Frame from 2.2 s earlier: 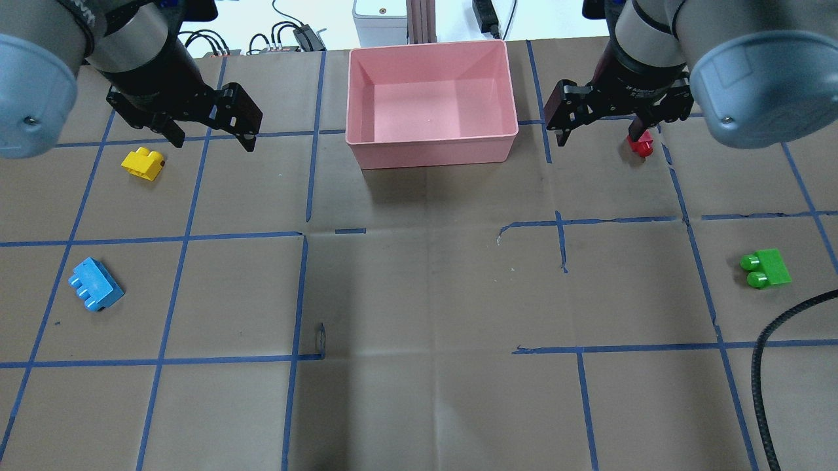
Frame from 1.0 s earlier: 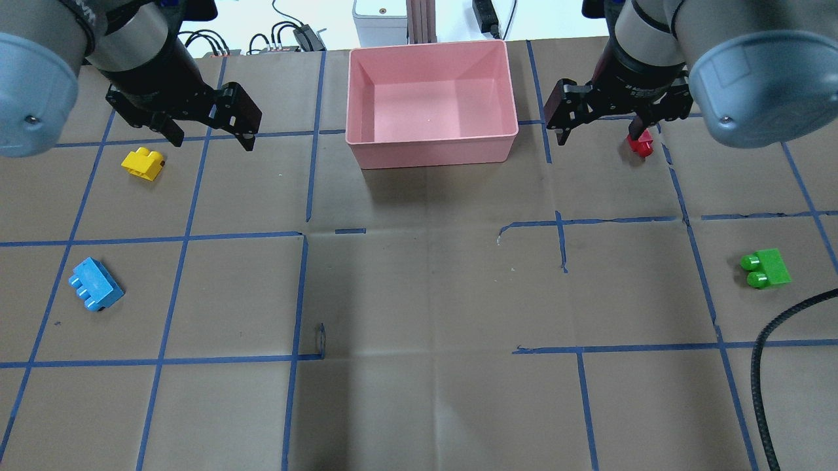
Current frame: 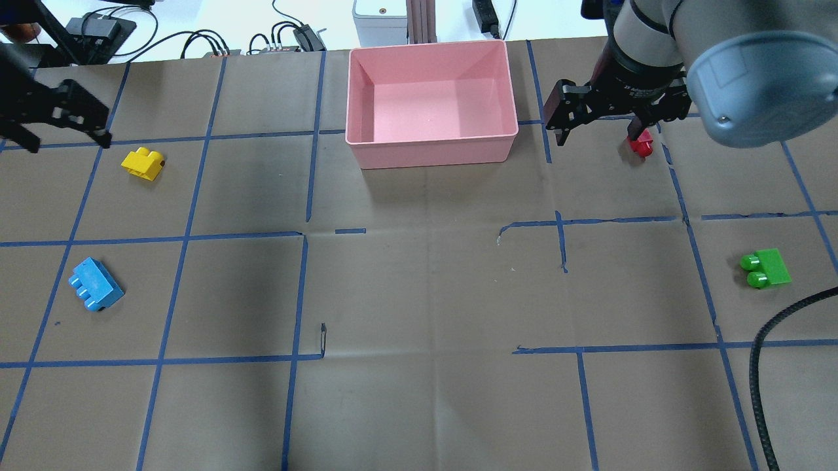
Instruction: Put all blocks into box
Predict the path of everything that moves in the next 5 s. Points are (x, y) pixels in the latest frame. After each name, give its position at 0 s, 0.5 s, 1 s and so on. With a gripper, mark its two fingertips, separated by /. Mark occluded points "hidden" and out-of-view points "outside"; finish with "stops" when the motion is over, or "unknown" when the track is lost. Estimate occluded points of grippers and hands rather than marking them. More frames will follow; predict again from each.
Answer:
robot's left gripper: (25, 153)/(91, 148) outside outside outside outside/(31, 248) (35, 304)/(76, 265) (57, 303)/(95, 267) (69, 305)/(105, 270) (73, 306)/(108, 272) (78, 307)/(113, 273) (80, 300)/(110, 270)
robot's right gripper: (561, 140)/(627, 137) (590, 129)/(655, 128) (671, 133)/(735, 125) (688, 186)/(744, 173) (736, 205)/(794, 191) (757, 229)/(809, 219) (743, 243)/(793, 234) (747, 262)/(796, 256) (742, 269)/(789, 264) (740, 273)/(786, 268) (749, 272)/(780, 268)

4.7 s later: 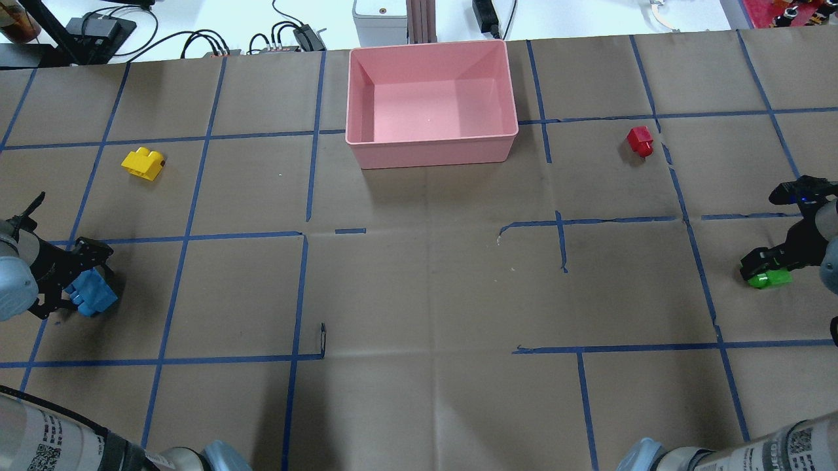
blue block: (90, 292) (93, 288) (88, 280) (52, 230) (59, 187) (114, 164) (184, 151) (268, 125) (361, 90) (392, 105) (383, 120)
green block: (767, 270) (785, 255) (817, 193) (694, 136) (568, 100) (490, 100) (444, 115) (424, 122) stops
robot's left gripper: (79, 305)/(113, 272) (82, 295)/(106, 271) (78, 286)/(101, 263) (42, 245)/(70, 223) (51, 179)/(84, 166) (119, 151)/(152, 145) (175, 144)/(208, 142) (253, 114)/(284, 113) (350, 80)/(379, 79) (382, 94)/(411, 94) (366, 72)/(409, 71)
robot's right gripper: (742, 274)/(784, 269) (763, 257)/(795, 253) (796, 189)/(833, 180) (702, 140)/(736, 126) (511, 102)/(540, 89) (423, 85)/(450, 71) (408, 58)/(446, 36) (470, 49)/(514, 26) (573, 72)/(622, 56) (630, 105)/(676, 98) (625, 140)/(668, 136)

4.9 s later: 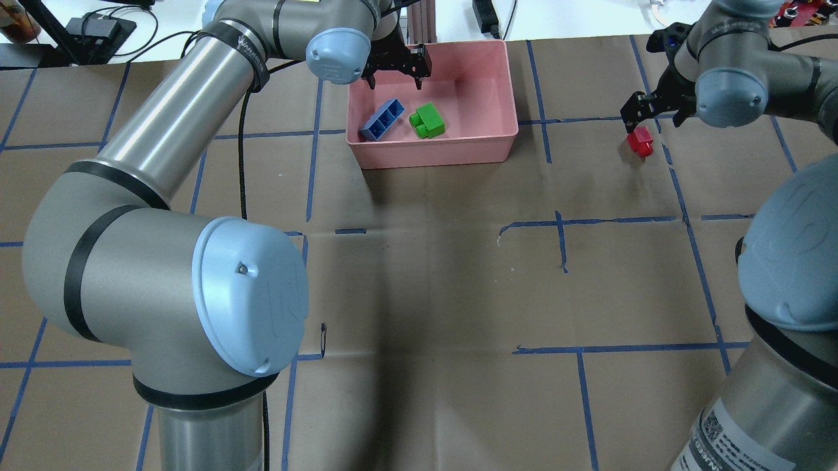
red block: (640, 141) (640, 141) (630, 113) (619, 85) (611, 64) hidden hidden hidden (481, 101) stops
robot's left gripper: (370, 78)/(413, 77) (296, 50)/(344, 46) (163, 64)/(211, 61) (90, 90)/(132, 94) (75, 91)/(94, 118) (93, 103)/(83, 140) (123, 123)/(103, 157) (143, 134)/(125, 167) (151, 142)/(133, 174) (156, 154)/(138, 186) (154, 151)/(137, 183)
robot's right gripper: (627, 137)/(670, 132) (624, 148)/(660, 144) (634, 147)/(651, 145) (644, 106)/(661, 102) (554, 68)/(572, 62) (402, 86)/(419, 80) (391, 82)/(407, 75) (407, 75)/(437, 64) (407, 74)/(451, 57) (432, 91)/(479, 71) (482, 123)/(533, 102)

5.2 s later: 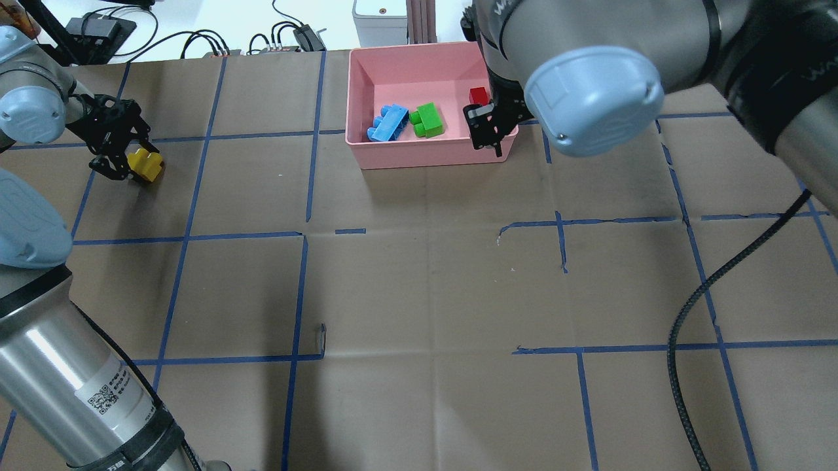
yellow block: (144, 164) (140, 162) (134, 158) (129, 155) (112, 145) (95, 122) (155, 104) (264, 89) (370, 91) (386, 107) (373, 108)
robot's left gripper: (155, 154)/(141, 180) (152, 155)/(142, 173) (137, 144)/(133, 153) (133, 147)/(133, 148) (119, 138)/(118, 139) (92, 108)/(92, 109) (161, 86)/(161, 87) (270, 73)/(272, 73) (369, 78)/(370, 78) (376, 86)/(387, 86) (342, 62)/(384, 60)
robot's right gripper: (502, 149)/(558, 130) (545, 151)/(611, 137) (560, 142)/(630, 128) (567, 141)/(638, 128) (566, 143)/(638, 131) (551, 188)/(620, 184) (569, 194)/(640, 192) stops

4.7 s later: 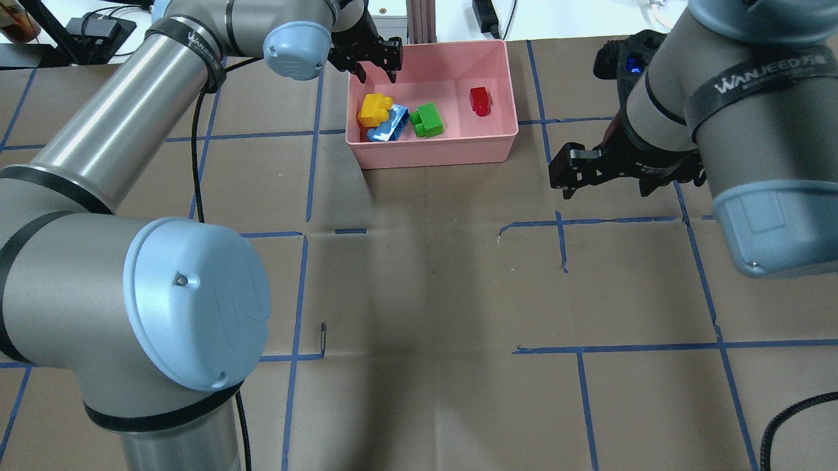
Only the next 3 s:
robot's left gripper: (366, 78)/(388, 77) (311, 55)/(356, 52) (231, 92)/(283, 86) (200, 130)/(260, 126) stops

